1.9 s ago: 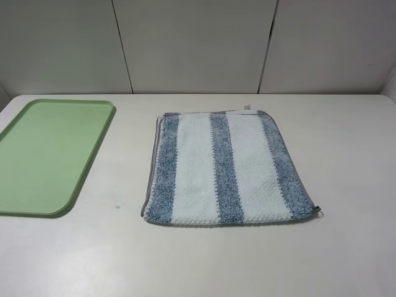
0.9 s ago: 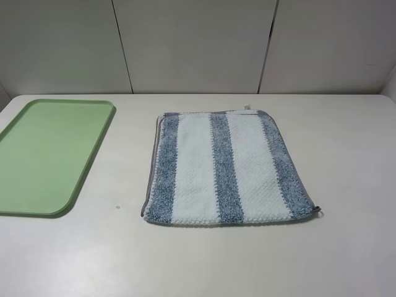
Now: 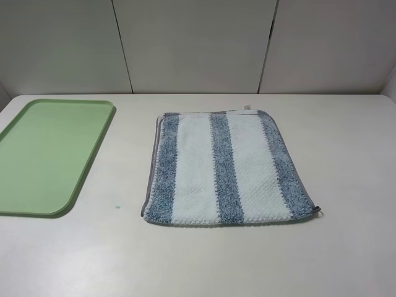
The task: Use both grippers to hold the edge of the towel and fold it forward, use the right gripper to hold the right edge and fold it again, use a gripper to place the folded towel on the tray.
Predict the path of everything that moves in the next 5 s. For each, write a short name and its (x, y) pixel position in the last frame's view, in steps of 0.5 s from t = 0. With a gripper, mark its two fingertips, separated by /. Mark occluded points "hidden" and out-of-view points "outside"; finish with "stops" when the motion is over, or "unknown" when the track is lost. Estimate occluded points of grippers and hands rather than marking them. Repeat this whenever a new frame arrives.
left gripper: outside outside outside outside (105, 224)/(108, 155) (109, 235)/(117, 171) (114, 246)/(126, 187) (125, 237)/(135, 183) (133, 231)/(141, 178) (139, 231)/(147, 180) (147, 235)/(155, 187)
right gripper: outside outside outside outside (281, 195)/(282, 135) (288, 214)/(283, 158) (294, 233)/(284, 180) (297, 238)/(284, 187) (301, 240)/(286, 191) stops

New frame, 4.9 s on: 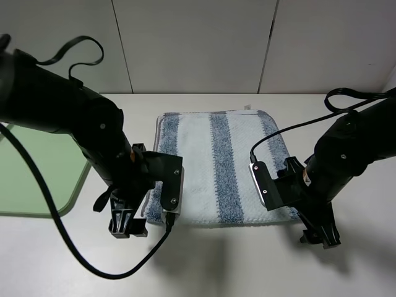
blue and white striped towel: (225, 169) (225, 169) (225, 169) (225, 173) (226, 174) (225, 175) (223, 177) (224, 184) (225, 196) (227, 202) (226, 193)
left gripper: (144, 234)/(152, 186) (158, 240)/(168, 193) (161, 241)/(172, 199) (166, 225)/(170, 207) (168, 217)/(170, 211) (166, 218)/(167, 211) (157, 220)/(158, 213) (148, 224)/(149, 217) (140, 231)/(141, 223) (136, 232)/(137, 223) (142, 206)/(143, 199)
right gripper: (302, 241)/(286, 192) (302, 241)/(286, 192) (302, 241)/(286, 192) (293, 223)/(286, 203) (289, 215)/(286, 209) (290, 213)/(288, 207) (296, 209)/(294, 203) (306, 215)/(305, 208) (321, 228)/(322, 220) (326, 234)/(327, 224) (322, 190)/(323, 181)

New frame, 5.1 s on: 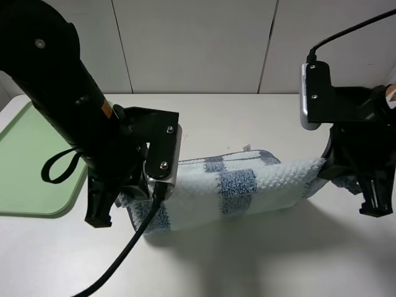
blue and white striped towel: (226, 190) (221, 189) (220, 189) (218, 188) stops
left gripper: (144, 198)/(145, 191) (146, 178)/(147, 171) (148, 178)/(149, 172) (155, 184)/(153, 155) (159, 187)/(152, 144) (149, 179)/(132, 132) (91, 145)/(51, 97) outside outside outside outside
right gripper: (320, 176)/(321, 167) (300, 164)/(300, 157) (285, 159)/(284, 153) (282, 162)/(279, 136) (282, 165)/(280, 125) (283, 163)/(288, 123) (279, 161)/(304, 132) (270, 170)/(307, 142) (269, 173)/(309, 145) (267, 173)/(310, 146) (265, 165)/(315, 145)

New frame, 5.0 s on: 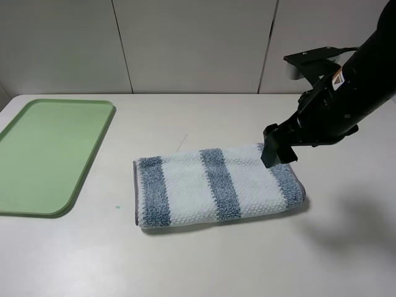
blue and white striped towel: (217, 186) (217, 186) (217, 186) (217, 186) (217, 186) (217, 186) (220, 185) (227, 184) (248, 177) (274, 165) (299, 154)
right gripper: (265, 165)/(315, 145) (255, 170)/(301, 151) (267, 162)/(311, 148) (272, 169)/(314, 157) (273, 176)/(312, 167) (270, 180)/(307, 173) (274, 177)/(292, 174) (282, 174)/(289, 172) (301, 160)/(307, 158) (324, 138)/(331, 136) (346, 118)/(352, 116)

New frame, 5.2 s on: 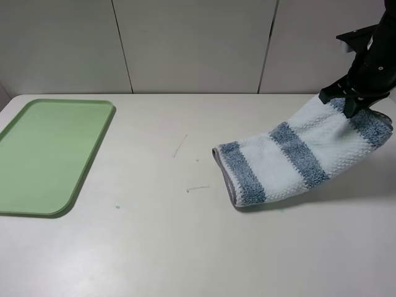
blue and white striped towel: (300, 153) (292, 161) (270, 168) (266, 170) stops
right gripper: (347, 117)/(353, 114) (322, 121)/(328, 118) (279, 138)/(285, 135) (251, 153)/(278, 142) (243, 149)/(289, 130) (274, 161)/(326, 138) (333, 197)/(374, 177) outside outside outside outside

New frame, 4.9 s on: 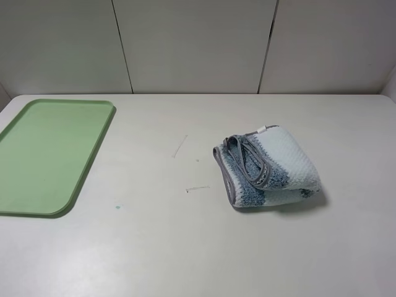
left gripper: outside outside outside outside outside (181, 133)/(130, 131) (241, 148)/(187, 147) (263, 153)/(211, 154) (259, 168)/(210, 167) (259, 175)/(212, 173) (251, 178)/(232, 177)

